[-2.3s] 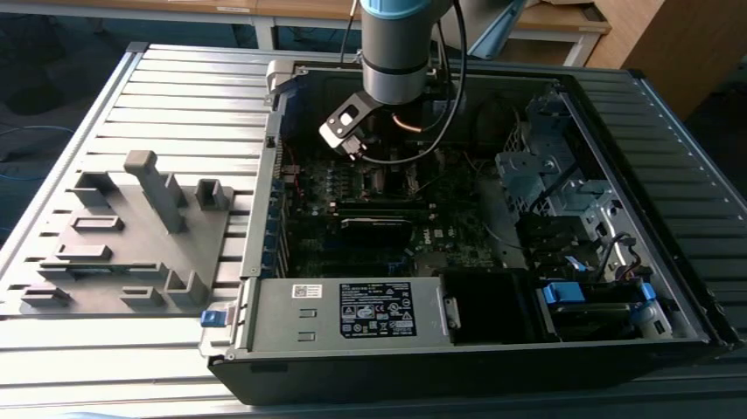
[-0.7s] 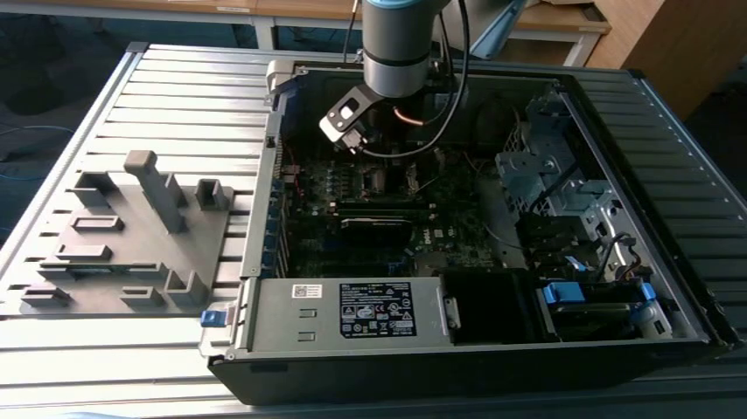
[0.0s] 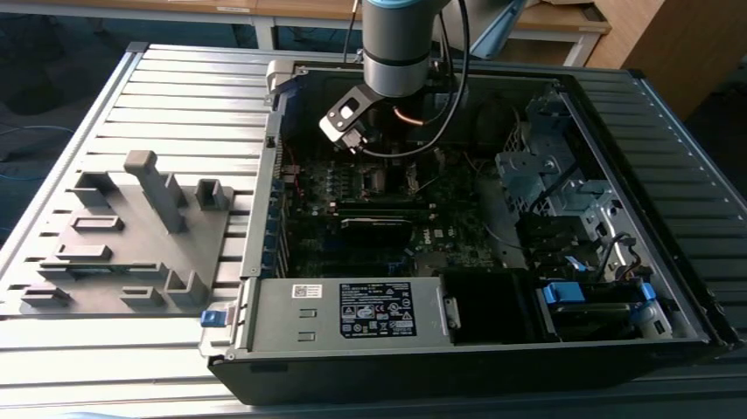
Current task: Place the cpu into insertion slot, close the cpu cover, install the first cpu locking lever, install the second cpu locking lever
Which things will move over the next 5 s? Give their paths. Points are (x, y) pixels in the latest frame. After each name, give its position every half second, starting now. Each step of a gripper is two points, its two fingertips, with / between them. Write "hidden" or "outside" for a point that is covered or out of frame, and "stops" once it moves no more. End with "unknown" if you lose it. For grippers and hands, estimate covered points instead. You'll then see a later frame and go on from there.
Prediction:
gripper: (394, 192)/(392, 168) (393, 189)/(392, 172) (393, 184)/(392, 178) stops

